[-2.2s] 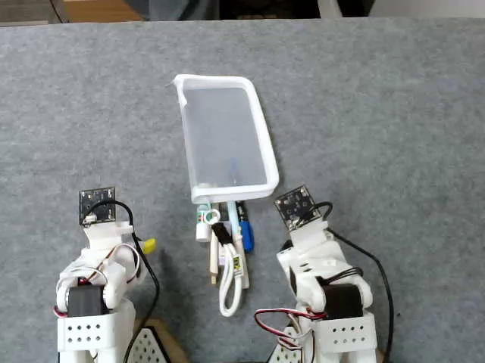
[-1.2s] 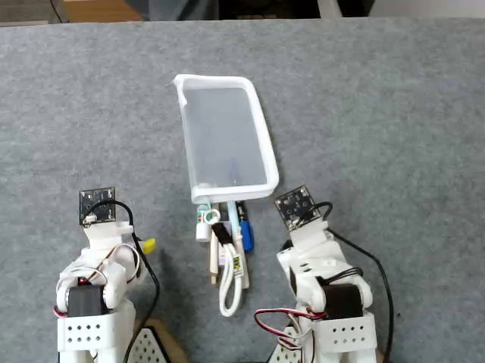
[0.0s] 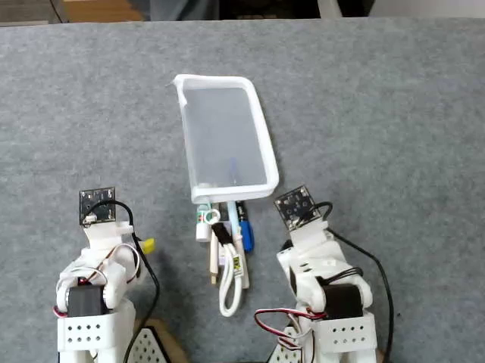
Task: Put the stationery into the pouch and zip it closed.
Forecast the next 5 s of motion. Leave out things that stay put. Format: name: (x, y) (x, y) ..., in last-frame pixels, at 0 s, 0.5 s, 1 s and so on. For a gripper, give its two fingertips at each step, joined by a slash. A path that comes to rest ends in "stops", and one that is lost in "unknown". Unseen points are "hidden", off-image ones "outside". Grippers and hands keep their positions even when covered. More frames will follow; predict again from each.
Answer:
beige ballpoint pen: (214, 234) (214, 234) (214, 234) (214, 234) (214, 234) (214, 234) (214, 234) (213, 234) (208, 235) (203, 237) (203, 237)
left gripper: (152, 243)/(130, 250) (130, 242)/(123, 246) (144, 231)/(125, 237) (154, 224)/(122, 231) (148, 223)/(112, 231) (134, 230)/(98, 240) (128, 238)/(93, 249) (128, 244)/(94, 254) (128, 244)/(94, 254) (128, 244)/(94, 254) (120, 230)/(86, 240)
right gripper: (286, 243)/(293, 240) (286, 240)/(293, 237) (286, 233)/(293, 230) (287, 220)/(296, 217) (271, 218)/(288, 210) (233, 226)/(259, 212) (217, 234)/(244, 216) (217, 238)/(243, 221) (214, 238)/(240, 224) (214, 236)/(230, 228) (205, 215)/(219, 208)

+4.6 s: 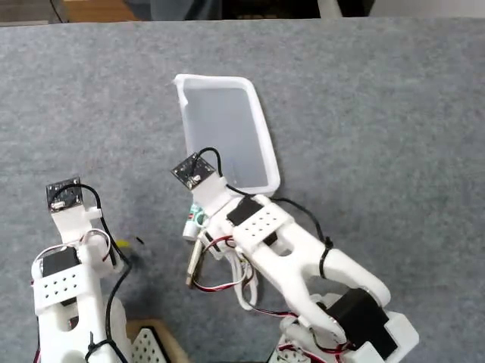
white mesh zipper pouch: (227, 138) (224, 138) (219, 139) (211, 141) (205, 143) (204, 145) stops
left gripper: (128, 244)/(94, 254) (118, 226)/(85, 237) (112, 209)/(79, 221) (118, 187)/(82, 205) (129, 170)/(89, 190) (139, 165)/(96, 185) (149, 160)/(104, 181) (155, 156)/(107, 179) stops
right gripper: (214, 236)/(227, 228) (203, 209)/(216, 202) (191, 180)/(204, 173) (179, 157)/(192, 150) (172, 154)/(185, 146) (171, 157)/(184, 149) (169, 161)/(182, 152) (168, 163)/(181, 154) (172, 158)/(185, 150) (186, 149)/(198, 141) (189, 147)/(202, 139)

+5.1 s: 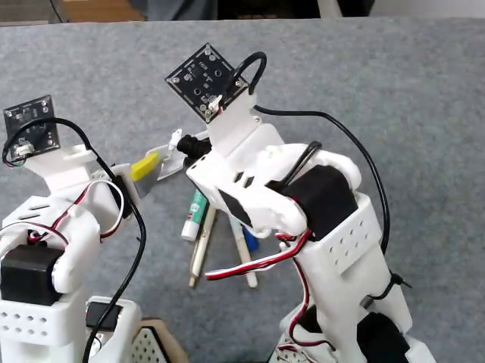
white mesh zipper pouch: (202, 148) (201, 148) (200, 148) (197, 148) (194, 148) (192, 148) (190, 149) (188, 150) stops
left gripper: (158, 155)/(108, 178) (161, 156)/(115, 175) (158, 157)/(121, 172) (149, 158)/(125, 168) (139, 159)/(129, 164) stops
right gripper: (189, 147)/(202, 139) (189, 147)/(202, 139) (196, 144)/(209, 137) (213, 139)/(226, 131) (231, 133)/(244, 125) (258, 124)/(272, 118) (289, 115)/(302, 110) (277, 124)/(298, 114) (270, 137)/(294, 125) (286, 137)/(307, 128) (307, 134)/(324, 128)

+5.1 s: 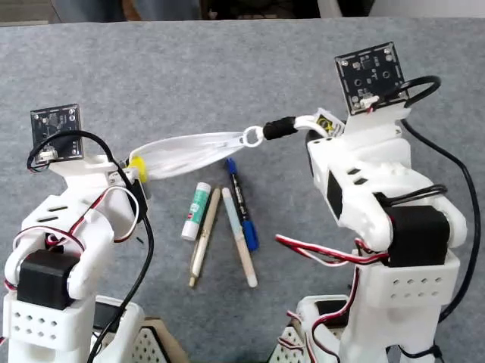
white mesh zipper pouch: (189, 154) (189, 154) (187, 155) (186, 155) (186, 156) (186, 158) (185, 160) (184, 162) stops
left gripper: (137, 159)/(130, 163) (136, 159)/(130, 163) (136, 159)/(130, 163) (136, 160)/(130, 164) (136, 160)/(130, 165) (134, 160)/(128, 164) (133, 160)/(127, 164) (132, 161)/(125, 165) (130, 162)/(124, 165) (140, 162)/(123, 166) (157, 163)/(127, 168)
right gripper: (311, 133)/(327, 128) (304, 144)/(331, 134) (290, 189)/(358, 135) (253, 207)/(299, 137) (226, 188)/(262, 124) (217, 183)/(248, 137) (209, 177)/(234, 150) (206, 177)/(228, 156) (205, 179)/(225, 161) (206, 181)/(223, 164) (207, 182)/(224, 166)

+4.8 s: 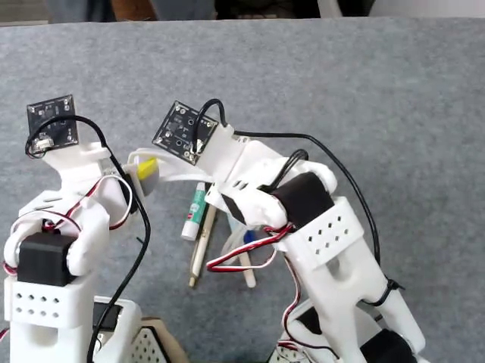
white mesh zipper pouch: (185, 165) (185, 168) (186, 171) (186, 172) (185, 175) (183, 184) (181, 192) (182, 193) (167, 187) (146, 177) (133, 169)
left gripper: (155, 160)/(124, 166) (159, 166)/(130, 171) (143, 172)/(136, 175) (143, 175)/(136, 177) (139, 185)/(132, 187) (136, 188)/(128, 189) (132, 191)/(125, 192) (131, 192)/(124, 192) (114, 193)/(108, 193) (95, 189)/(89, 191) (85, 184)/(79, 187)
right gripper: (207, 181)/(224, 166) (207, 183)/(224, 167) (205, 187)/(222, 172) (205, 187)/(222, 172) (208, 178)/(226, 165) (213, 176)/(233, 162) (217, 173)/(241, 159) (253, 153)/(282, 138) (273, 152)/(305, 140) (267, 160)/(298, 150) (257, 161)/(287, 154)

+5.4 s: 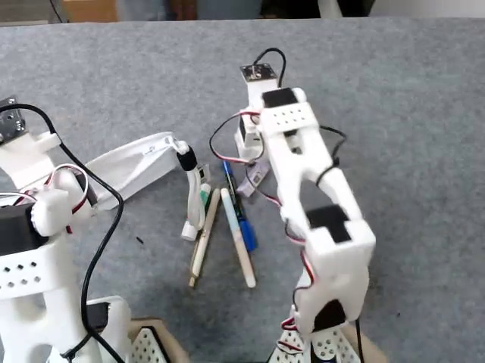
small lavender eraser: (253, 178) (253, 179) (254, 180) (256, 182) (260, 186) (263, 189) stops
right gripper: (251, 161)/(278, 155) (252, 164)/(278, 159) (253, 167)/(277, 163) (256, 171)/(280, 168) (262, 175)/(284, 172) (253, 178)/(275, 175) (235, 178)/(257, 173) (221, 175)/(243, 169) (218, 177)/(240, 171) (217, 181)/(236, 174) (220, 173)/(233, 169)

